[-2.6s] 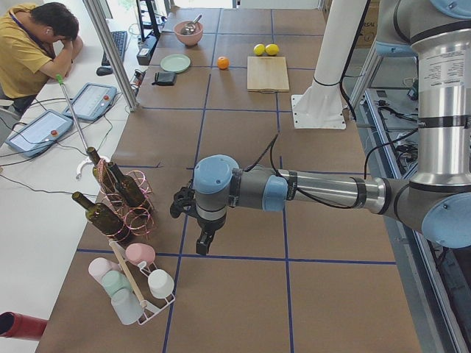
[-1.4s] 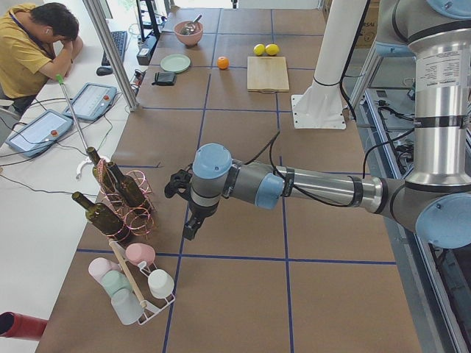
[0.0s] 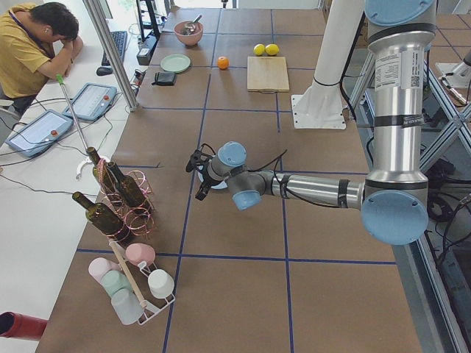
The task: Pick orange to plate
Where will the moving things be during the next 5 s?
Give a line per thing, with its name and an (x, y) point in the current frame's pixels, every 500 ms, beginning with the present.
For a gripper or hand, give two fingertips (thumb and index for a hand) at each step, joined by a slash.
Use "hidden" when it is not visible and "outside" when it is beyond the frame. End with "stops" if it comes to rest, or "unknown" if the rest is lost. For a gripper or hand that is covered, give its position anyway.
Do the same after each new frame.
light blue plate: (218, 171) (218, 171) (218, 171) (217, 169) (214, 153) (209, 135) (208, 118) (217, 109) hidden hidden hidden
hand on the left: (63, 40)/(65, 35) (63, 40)/(65, 35) (63, 40)/(65, 35) (63, 40)/(65, 34) (63, 39)/(64, 34) (60, 39)/(62, 34) (57, 39)/(57, 34) (55, 40)/(54, 36) stops
robot's left gripper: (201, 197)/(209, 180) (210, 197)/(214, 181) (214, 191)/(215, 184) (214, 190)/(215, 186) (214, 178)/(214, 177) (203, 144)/(204, 143) (205, 119)/(205, 118) (215, 118)/(215, 118) (215, 122)/(216, 115) (206, 126)/(212, 113) (184, 148)/(197, 136)

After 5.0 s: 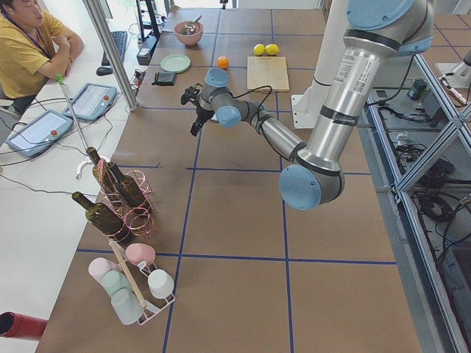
orange: (223, 63) (223, 63) (223, 63) (223, 63) (223, 63) (223, 63) (223, 63) (222, 66) (220, 72) (218, 79) (218, 90)
robot's left gripper: (186, 145)/(198, 133) (175, 198)/(191, 182) (194, 248)/(204, 224) (200, 257)/(209, 231) (199, 254)/(208, 229) stops
robot's right gripper: (224, 9)/(221, 3) (223, 14)/(219, 9) (219, 22)/(214, 17) (219, 43)/(215, 37) (220, 56)/(217, 48) (222, 61)/(219, 52) (224, 65)/(220, 55) (224, 67)/(221, 58) (220, 72)/(218, 65) (218, 90)/(217, 81) (218, 106)/(218, 96)

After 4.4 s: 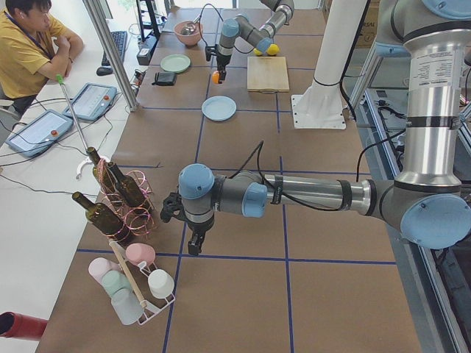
orange: (218, 77) (218, 88) (218, 99) (219, 105) stops
robot's left gripper: (198, 250)/(207, 226) (198, 250)/(207, 225) (201, 251)/(210, 226) (201, 251)/(210, 227) (202, 252)/(211, 227) (208, 258)/(216, 232) (212, 260)/(220, 235) (213, 256)/(221, 231) stops
robot's right gripper: (219, 85)/(218, 77) (218, 105)/(218, 95) (218, 108)/(218, 98) (218, 109)/(219, 96) (206, 93)/(206, 81) (198, 43)/(195, 35) (208, 10)/(204, 2) (229, 5)/outside (235, 7)/(232, 0) stops

